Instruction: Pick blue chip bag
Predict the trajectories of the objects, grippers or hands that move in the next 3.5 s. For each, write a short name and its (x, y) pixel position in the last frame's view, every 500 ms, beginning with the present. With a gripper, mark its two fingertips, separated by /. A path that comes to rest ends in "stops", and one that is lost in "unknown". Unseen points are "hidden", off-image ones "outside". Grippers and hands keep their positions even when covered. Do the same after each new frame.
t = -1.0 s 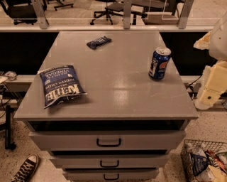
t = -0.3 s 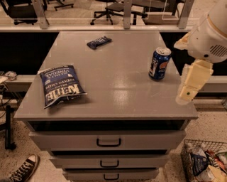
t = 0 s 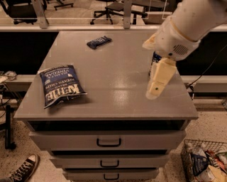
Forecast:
blue chip bag: (61, 86) (61, 86) (61, 86) (61, 86) (59, 85) (58, 85) (58, 80) (58, 75)
robot gripper: (151, 97)/(144, 46) (125, 94)/(118, 46) (108, 93)/(102, 47) (88, 93)/(84, 50) (76, 94)/(73, 60) (63, 96)/(63, 69) (59, 88)/(60, 71) (59, 79)/(60, 70)

